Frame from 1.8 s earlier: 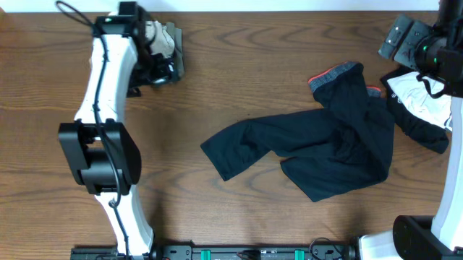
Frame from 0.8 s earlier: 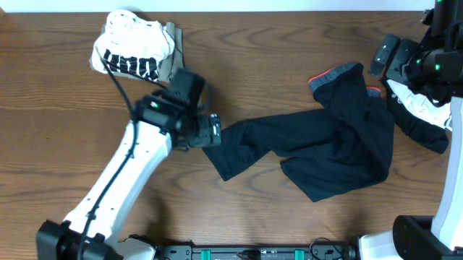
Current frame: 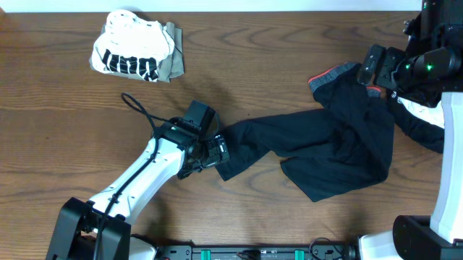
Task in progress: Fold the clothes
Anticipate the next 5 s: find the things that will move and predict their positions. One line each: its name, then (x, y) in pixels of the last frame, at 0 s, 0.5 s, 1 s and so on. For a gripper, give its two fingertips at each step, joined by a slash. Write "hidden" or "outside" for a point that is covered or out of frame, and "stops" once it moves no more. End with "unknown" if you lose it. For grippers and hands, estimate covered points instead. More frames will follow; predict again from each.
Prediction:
dark navy leggings with red-trimmed waistband: (326, 139) (326, 139) (326, 139) (325, 139) (314, 143) (289, 149) (270, 154) (266, 155) (266, 155) (268, 154) (271, 152)
robot's left gripper: (195, 169)/(226, 156) (199, 171)/(224, 157) (202, 172)/(225, 158) (214, 165)/(216, 163) (192, 166)/(193, 165) (155, 164)/(155, 164) (130, 174)/(131, 173) stops
robot's right gripper: (359, 72)/(403, 88) (358, 72)/(403, 87) (358, 71)/(403, 86) (358, 71)/(403, 86) (358, 72)/(403, 87) (358, 72)/(403, 87) (329, 71)/(370, 79) (287, 78)/(320, 82) (278, 88)/(307, 97) (287, 91)/(296, 94) (294, 94)/(294, 94)

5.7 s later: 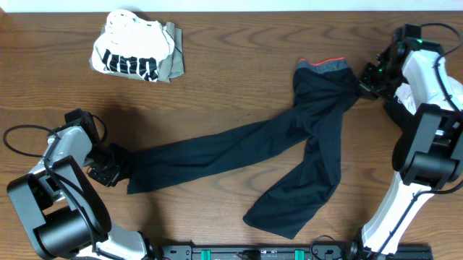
dark navy leggings with red-trimmed waistband: (276, 148) (287, 145) (295, 152) (297, 160) (286, 162) stops
robot's left gripper: (128, 175)/(129, 174) (120, 177)/(120, 176) (120, 177)/(121, 176) (121, 179)/(121, 178) (120, 183)/(123, 178) (118, 195)/(135, 168) (104, 172)/(123, 144) (160, 176)/(186, 157) (209, 194)/(240, 187) (230, 214)/(260, 211) (238, 220)/(267, 218)
robot's right gripper: (357, 94)/(357, 94) (376, 102)/(376, 102) (398, 89)/(398, 89) (405, 102)/(405, 102) (395, 103)/(414, 118) (382, 98)/(404, 115) (375, 93)/(398, 109) (354, 91)/(381, 106) (355, 90)/(385, 106) stops

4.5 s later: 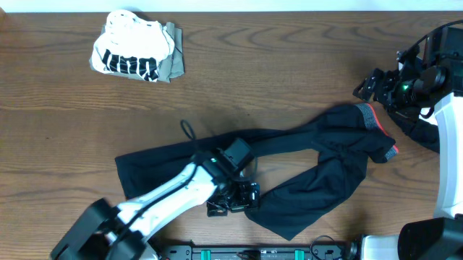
dark navy leggings with red-trimmed waistband: (288, 162) (288, 162) (288, 162) (284, 163) (277, 165) (268, 169) (265, 170) (264, 170) (263, 170) (264, 169) (266, 166)
robot's left gripper: (230, 214)/(260, 211) (238, 220)/(267, 218) (241, 219)/(262, 214) (248, 214)/(249, 214) (202, 206)/(203, 205) (162, 207)/(162, 207) (152, 207)/(152, 206) (148, 202)/(150, 201) (145, 201)/(146, 200) (147, 198)/(149, 196) (151, 188)/(152, 186)
robot's right gripper: (354, 92)/(385, 108) (354, 92)/(385, 108) (354, 92)/(385, 109) (355, 95)/(386, 111) (355, 96)/(386, 112) (349, 105)/(379, 121) (343, 113)/(372, 131) (358, 118)/(386, 142) (334, 108)/(360, 122) (331, 120)/(338, 124) (323, 121)/(331, 125)

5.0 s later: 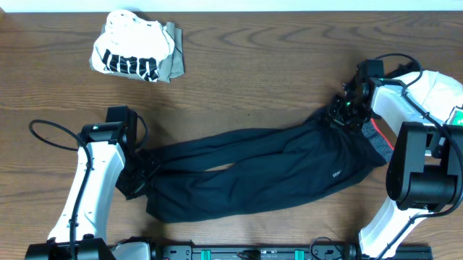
dark navy leggings with red-trimmed waistband: (266, 165) (275, 150) (282, 140) (287, 133) (288, 136) (288, 136) (288, 136) (287, 136) (284, 138) (278, 143) (272, 149)
robot's left gripper: (151, 186)/(152, 185) (157, 161)/(158, 160) (160, 137)/(161, 136) (152, 103)/(157, 99) (140, 137)/(168, 117) (150, 145)/(180, 131) (156, 134)/(185, 121) (161, 134)/(184, 124) (171, 147)/(173, 146) (160, 163)/(162, 162) (153, 177)/(155, 176)
robot's right gripper: (323, 119)/(331, 124) (333, 106)/(342, 112) (359, 112)/(367, 120) (361, 117)/(370, 125) (364, 108)/(391, 133) (355, 121)/(386, 143) (344, 128)/(376, 146) (334, 129)/(367, 144) (334, 129)/(367, 144) (334, 127)/(366, 142) (330, 123)/(360, 138)

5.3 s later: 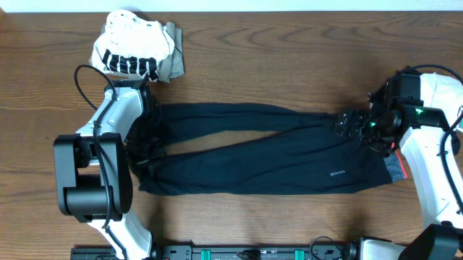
robot's left gripper: (141, 182)/(152, 178) (135, 180)/(149, 175) (137, 172)/(151, 165) (133, 179)/(165, 157) (142, 204)/(167, 175) (149, 219)/(166, 185) (155, 217)/(165, 182) (158, 213)/(167, 179) (155, 213)/(164, 180) stops
robot's right gripper: (332, 127)/(363, 143) (341, 139)/(373, 159) (361, 154)/(390, 181) (379, 159)/(400, 191) (386, 161)/(404, 195) (384, 162)/(399, 196) (383, 162)/(398, 196) (382, 163)/(397, 196) (382, 164)/(397, 197) (392, 165)/(404, 200) (389, 166)/(400, 199)

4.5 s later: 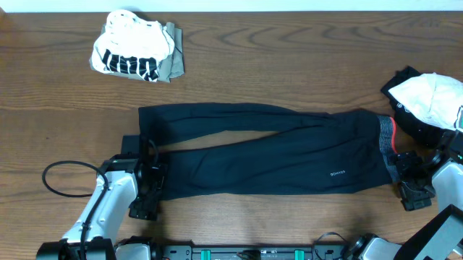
dark navy leggings with red-trimmed waistband: (269, 152) (269, 152) (269, 152) (270, 154) (272, 156) (273, 163) (276, 170) (279, 180) (280, 177) (280, 166) (280, 162)
robot's left gripper: (155, 212)/(163, 179) (155, 212)/(163, 179) (155, 209)/(163, 181) (156, 205)/(161, 185) (158, 202)/(160, 192) (158, 211)/(159, 210) (156, 226)/(157, 225) (151, 230)/(152, 230) (146, 218)/(146, 217) (133, 187)/(133, 187) (127, 189)/(128, 188)
robot's right gripper: (392, 165)/(404, 200) (389, 166)/(400, 199) (393, 166)/(405, 199) (395, 170)/(404, 194) (394, 176)/(397, 184) (391, 184)/(391, 184) (397, 201)/(397, 201) (416, 195)/(416, 195) (424, 192)/(424, 192) (430, 188)/(430, 188) (444, 179)/(444, 179)

